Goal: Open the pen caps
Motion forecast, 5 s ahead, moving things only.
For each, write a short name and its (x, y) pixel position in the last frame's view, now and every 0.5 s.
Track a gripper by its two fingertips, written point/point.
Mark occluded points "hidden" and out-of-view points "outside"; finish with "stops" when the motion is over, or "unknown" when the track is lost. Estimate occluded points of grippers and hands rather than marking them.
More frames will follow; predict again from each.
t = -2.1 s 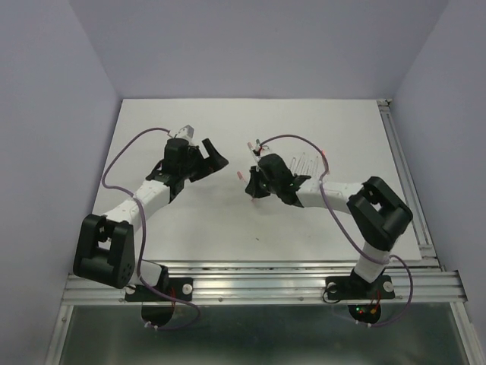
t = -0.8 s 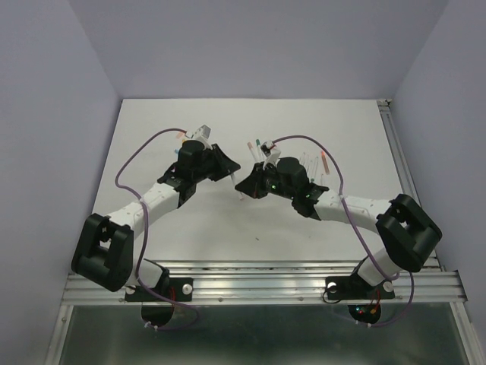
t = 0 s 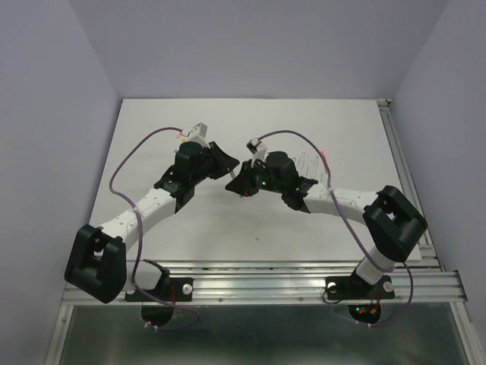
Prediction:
white pen with pink end: (235, 183) (244, 203) (273, 203) (310, 189) (312, 193) (312, 193) (312, 193) (312, 193) (312, 193) hidden hidden
white pen with tan end: (255, 157) (255, 157) (255, 157) (255, 157) (255, 157) (255, 157) (255, 157) (254, 158) (253, 169) (250, 189) (247, 185)
tan pen cap: hidden hidden (250, 145) (250, 145) (250, 145) hidden (250, 145) (248, 147) (246, 158) (243, 175) hidden
robot's left gripper: (236, 162)/(238, 161) (207, 137)/(209, 135) (200, 152)/(202, 151) (192, 171)/(203, 166) (190, 167)/(209, 159) (189, 157)/(210, 149) (187, 155)/(208, 147) (187, 156)/(208, 149) (188, 157)/(209, 149) (216, 167)/(234, 159) (238, 167)/(248, 163)
robot's right gripper: (226, 186)/(227, 186) (227, 243)/(229, 241) (273, 195)/(276, 196) (309, 191)/(312, 192) (308, 192)/(320, 195) (273, 160)/(295, 159) (238, 148)/(257, 140) (241, 159)/(255, 152) (250, 169)/(252, 168) (245, 182)/(246, 182) (241, 179)/(242, 179)

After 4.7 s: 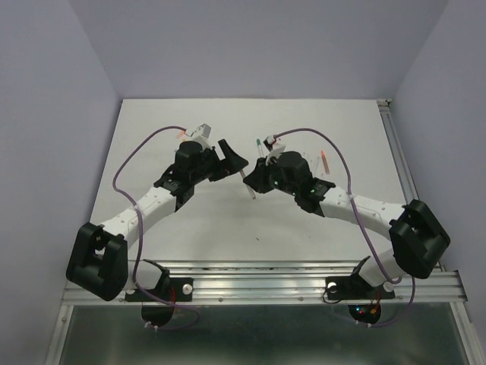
white pen with tan end: (248, 185) (246, 185) (245, 185) (247, 190) (257, 192) (273, 194) (288, 195) (295, 197) stops
tan pen cap: (241, 170) hidden hidden hidden hidden hidden (214, 179) (222, 182) (222, 189) stops
robot's left gripper: (229, 167)/(246, 161) (241, 166)/(246, 164) (243, 165)/(246, 164) (243, 164)/(246, 163) (197, 120)/(199, 118) (212, 169)/(215, 168) (210, 176)/(213, 175) (205, 177)/(220, 173) (195, 160)/(217, 152) stops
robot's right gripper: (243, 180)/(244, 179) (240, 180)/(241, 179) (237, 185)/(246, 180) (238, 187)/(239, 186) (249, 238)/(250, 237) (288, 193)/(291, 193) (294, 196)/(297, 196) (293, 195)/(304, 198) (280, 177)/(304, 181) (252, 154)/(275, 152) (256, 154)/(267, 153)

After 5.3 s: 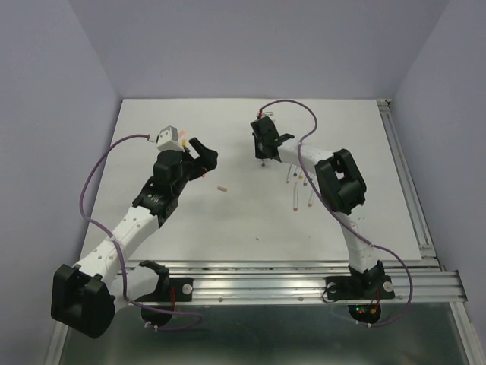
white pen with green end: (261, 154) (259, 170) (257, 185) (256, 190) (256, 191) (250, 202) (252, 223) hidden hidden (286, 196) (286, 196)
green pen cap: hidden hidden (251, 174) hidden hidden hidden hidden (218, 153) (219, 153) hidden (220, 153)
robot's left gripper: (195, 161)/(216, 152) (213, 168)/(232, 161) (236, 171)/(253, 165) (251, 170)/(254, 169) (252, 169)/(253, 168) (252, 168)/(254, 168) (223, 120)/(225, 119) (221, 146)/(223, 145) (210, 156)/(224, 153) (203, 152)/(224, 147) (191, 154)/(213, 148)
robot's right gripper: (262, 154)/(263, 153) (262, 180)/(263, 180) (254, 187)/(255, 187) (253, 187)/(253, 187) (247, 197)/(255, 192) (247, 202)/(248, 201) (247, 254)/(248, 253) (278, 209)/(280, 209) (280, 199)/(283, 199) (285, 202)/(289, 203) (281, 192)/(300, 195)

